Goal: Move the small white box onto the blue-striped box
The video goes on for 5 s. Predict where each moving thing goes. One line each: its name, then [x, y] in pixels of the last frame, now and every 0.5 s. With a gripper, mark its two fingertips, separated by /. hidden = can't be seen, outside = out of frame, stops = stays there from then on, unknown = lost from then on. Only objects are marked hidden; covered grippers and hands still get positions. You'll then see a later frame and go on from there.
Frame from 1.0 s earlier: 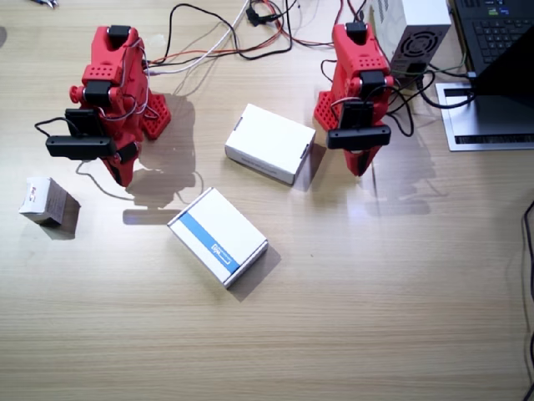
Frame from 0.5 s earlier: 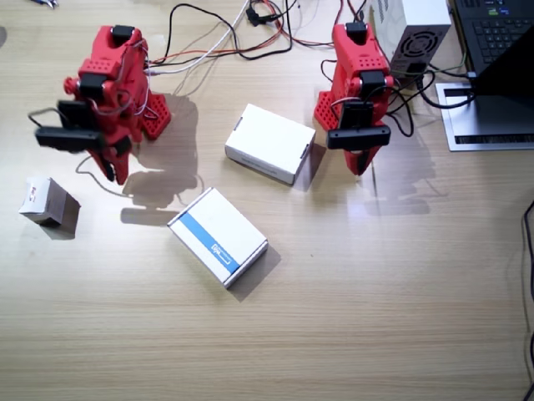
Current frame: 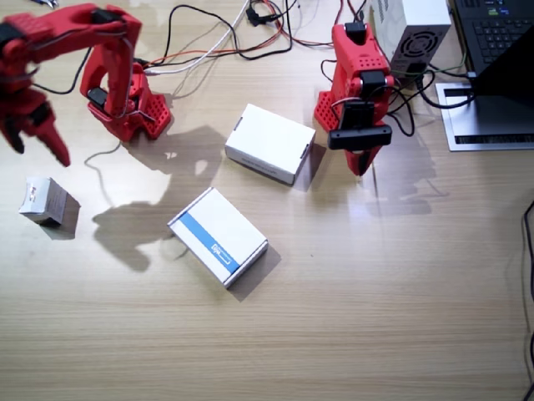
small white box: [44, 202] [44, 202] [49, 198] [71, 180] [194, 119] [275, 119] [287, 120] stops
robot's left gripper: [360, 177]/[360, 177] [361, 180]/[361, 180] [361, 181]/[361, 181] [362, 181]/[362, 181] [362, 181]/[362, 181] [362, 181]/[362, 181] [368, 153]/[351, 157] [309, 134]/[285, 131] [305, 127]/[277, 114] [319, 133]/[301, 121] [280, 115]/[257, 125]
robot's right gripper: [28, 152]/[68, 166] [10, 196]/[52, 201] [52, 210]/[89, 213] [78, 185]/[93, 185] [199, 132]/[211, 123] [267, 128]/[275, 118] [278, 132]/[317, 104] [121, 167]/[169, 170] [96, 169]/[136, 188] [101, 177]/[135, 204] [107, 191]/[142, 216]

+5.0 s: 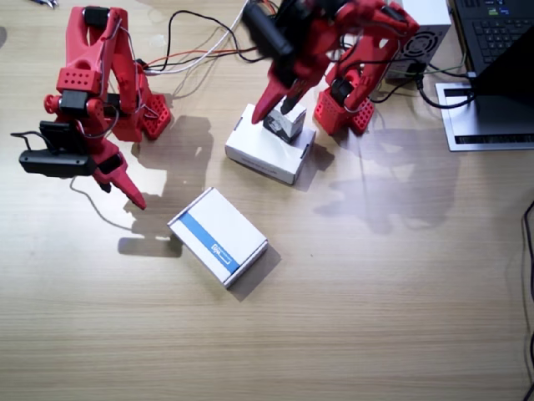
small white box: [285, 118] [290, 123] [296, 128] [298, 127] [298, 122] [284, 141] [252, 196] [200, 227] [172, 241] [167, 263] [164, 273]
blue-striped box: [218, 237] [218, 237] [218, 237] [218, 237] [218, 237] [216, 240] [211, 246] [191, 258] [179, 265] stops
robot's left gripper: [280, 115]/[257, 125] [269, 83]/[235, 90] [277, 118]/[247, 144] [288, 138]/[265, 135] [327, 136]/[296, 121] [309, 127]/[292, 117] [276, 176]/[272, 175] [233, 245]/[228, 244] [201, 272]/[180, 267] [207, 234]/[174, 226] [355, 202]/[355, 202]
robot's right gripper: [107, 191]/[142, 216] [111, 196]/[145, 220] [112, 195]/[150, 216] [121, 191]/[158, 211] [124, 185]/[156, 211] [126, 188]/[156, 213] [126, 189]/[156, 214] [125, 190]/[155, 213] [125, 187]/[156, 211] [126, 187]/[157, 211] [132, 193]/[138, 198]

